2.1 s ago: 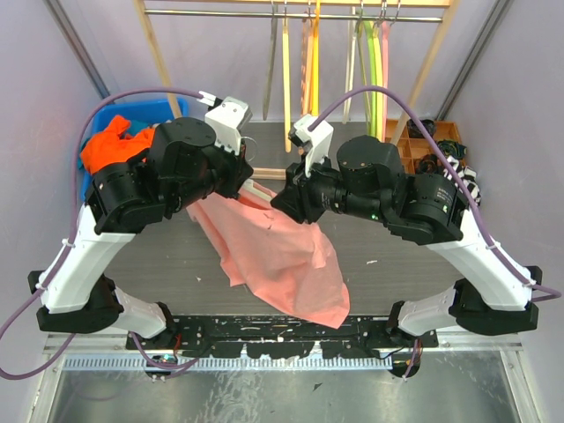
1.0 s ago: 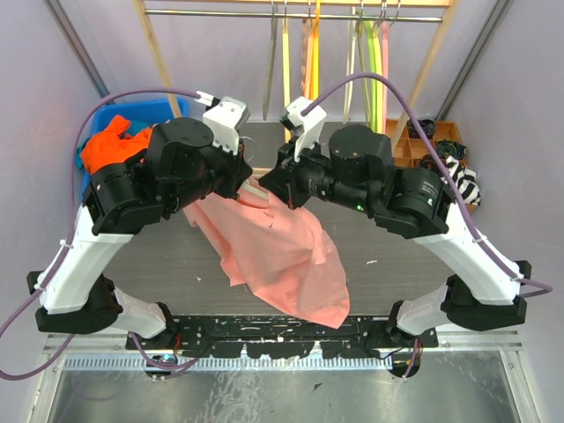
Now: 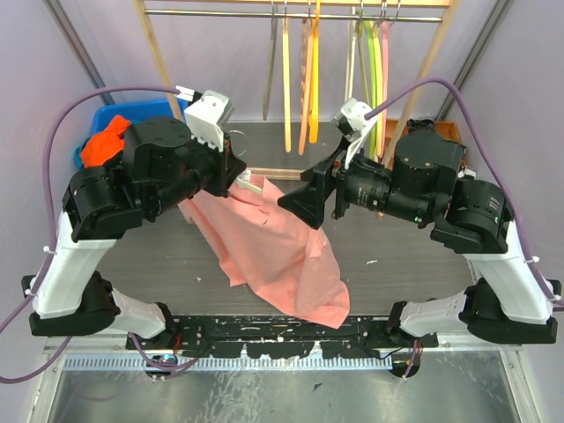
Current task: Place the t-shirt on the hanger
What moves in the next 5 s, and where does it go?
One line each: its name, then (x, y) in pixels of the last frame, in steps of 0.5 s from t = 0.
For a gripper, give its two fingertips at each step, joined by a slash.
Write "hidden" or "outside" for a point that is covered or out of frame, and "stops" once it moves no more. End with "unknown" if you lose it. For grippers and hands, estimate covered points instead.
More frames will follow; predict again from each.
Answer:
pink t-shirt: (272, 249) (273, 249) (276, 249) (279, 249) (299, 255) (307, 264) (322, 254) (344, 232) (365, 210) (368, 180) (368, 150)
cream hanger with metal hook: (241, 182) (244, 182) (251, 182) (267, 190) (299, 204) (323, 219) (350, 208) (379, 185) (407, 160) (411, 111) (401, 67)
robot's left gripper: (242, 163)/(242, 163) (249, 163)/(249, 163) (253, 165)/(254, 165) (257, 160)/(269, 165) (223, 154)/(236, 158) (212, 170)/(226, 174) (210, 180)/(226, 184) (205, 188)/(235, 195) (208, 186)/(239, 196) (201, 184)/(232, 194) (196, 184)/(227, 194)
robot's right gripper: (279, 199)/(301, 174) (272, 217)/(289, 197) (285, 214)/(287, 211) (300, 221)/(302, 218) (333, 244)/(336, 242) (347, 260)/(350, 259) (364, 250)/(367, 250) (379, 232)/(382, 233) (401, 197)/(404, 198) (406, 149)/(410, 150) (399, 101)/(404, 101)

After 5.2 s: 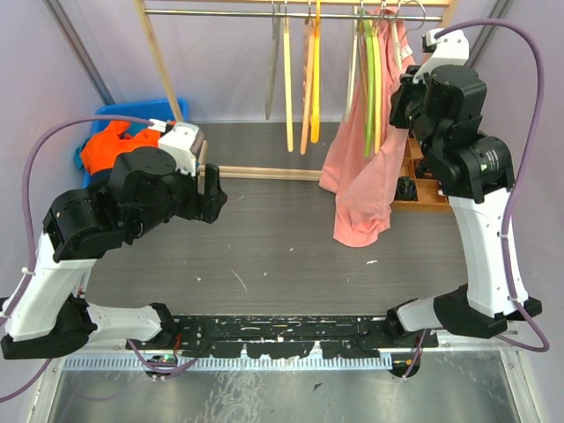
pink t-shirt: (368, 140) (371, 136) (369, 132) (368, 130) (369, 128) (369, 121) (367, 121) (364, 120) (361, 119) (359, 117) (359, 115)
cream hanger with metal hook: (397, 52) (402, 46) (398, 42) (396, 39) (400, 37) (403, 31) (399, 31) (395, 30) (391, 29) (389, 27) (389, 23)
robot's right gripper: (397, 96)/(401, 96) (404, 91)/(408, 91) (401, 84)/(404, 84) (399, 81)/(402, 81) (404, 78)/(407, 79) (404, 71)/(408, 71) (399, 72)/(403, 73) (401, 71)/(404, 71) (382, 70)/(385, 70) (385, 68)/(389, 69) (387, 64)/(391, 65)

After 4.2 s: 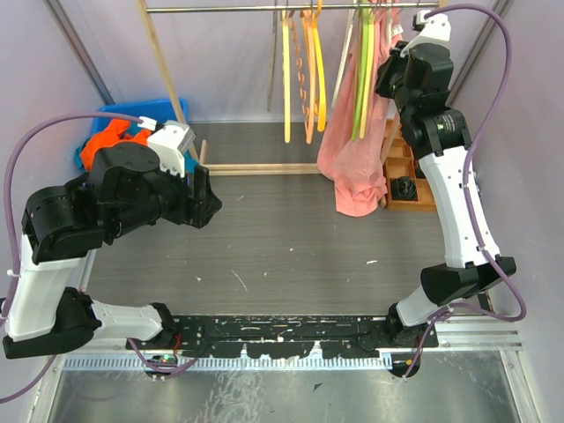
pink t-shirt: (360, 119) (359, 116) (359, 114) (358, 110) (361, 110) (370, 128) (375, 168) (370, 201) (365, 215) (364, 220) (361, 222)
cream hanger with metal hook: (389, 29) (389, 25) (389, 22) (386, 16) (390, 21) (400, 53) (395, 110) (376, 154) (364, 168) (361, 172) (358, 173)
robot's left gripper: (192, 192)/(220, 202) (191, 193)/(219, 203) (191, 194)/(219, 204) (193, 196)/(220, 207) (195, 197)/(222, 208) (202, 177)/(228, 188) (274, 149)/(294, 158) (364, 133)/(378, 137) (391, 137)/(397, 139) (390, 133)/(396, 135) (384, 132)/(390, 133)
robot's right gripper: (382, 69)/(386, 69) (387, 67)/(391, 68) (385, 61)/(389, 62) (379, 55)/(382, 55) (383, 55)/(387, 55) (400, 86)/(404, 87) (402, 149)/(405, 150) (385, 194)/(388, 195) (379, 204)/(382, 204) (378, 211)/(381, 211) (376, 213)/(379, 213)

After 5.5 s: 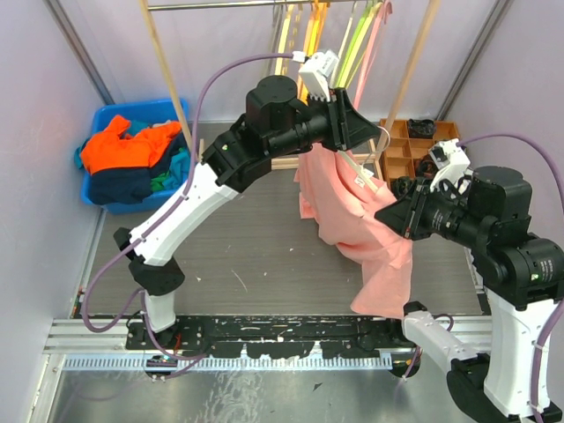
pink t-shirt: (361, 220) (362, 222) (367, 224) (370, 230) (378, 211) (379, 181) (374, 165) (369, 159) (363, 159) stops
cream hanger with metal hook: (360, 172) (364, 175) (376, 175) (384, 180) (402, 157) (405, 116) (395, 93) (390, 86) (381, 94) (379, 107) (386, 101)
robot's left gripper: (370, 127)/(377, 129) (374, 145)/(384, 148) (337, 149)/(350, 154) (262, 156)/(276, 162) (230, 175)/(244, 182) (215, 184)/(230, 192) (213, 187)/(227, 194) (209, 188)/(224, 195) (209, 192)/(224, 199) stops
robot's right gripper: (377, 213)/(380, 212) (378, 213)/(381, 213) (391, 213)/(394, 213) (389, 227)/(392, 227) (406, 199)/(410, 200) (411, 142)/(415, 143) (395, 137)/(399, 137) (397, 120)/(401, 120) (381, 133)/(385, 133) (383, 152)/(387, 152) (391, 150)/(394, 150)

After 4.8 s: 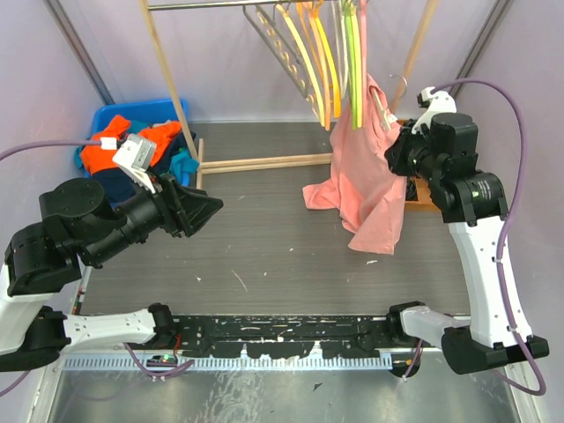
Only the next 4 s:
pink t-shirt: (366, 170) (366, 146) (363, 126) (361, 111) (360, 101) (357, 97) (357, 97) (360, 98) (364, 98)
cream hanger with metal hook: (383, 115) (392, 74) (393, 44) (392, 22) (391, 11) (385, 9) (388, 12) (390, 14) (390, 16)
robot's left gripper: (208, 194)/(223, 200) (205, 195)/(220, 201) (194, 193)/(209, 199) (190, 194)/(207, 201) (195, 198)/(212, 204) (200, 197)/(217, 204) (202, 197)/(220, 203) (196, 198)/(214, 204) (198, 209)/(217, 215)
robot's right gripper: (388, 153)/(392, 153) (393, 115)/(397, 115) (392, 69)/(395, 69) (388, 63)/(391, 64) (388, 48)/(392, 48) (379, 50)/(382, 50) (371, 58)/(385, 60) (419, 56)/(446, 64) (416, 119)/(441, 130)

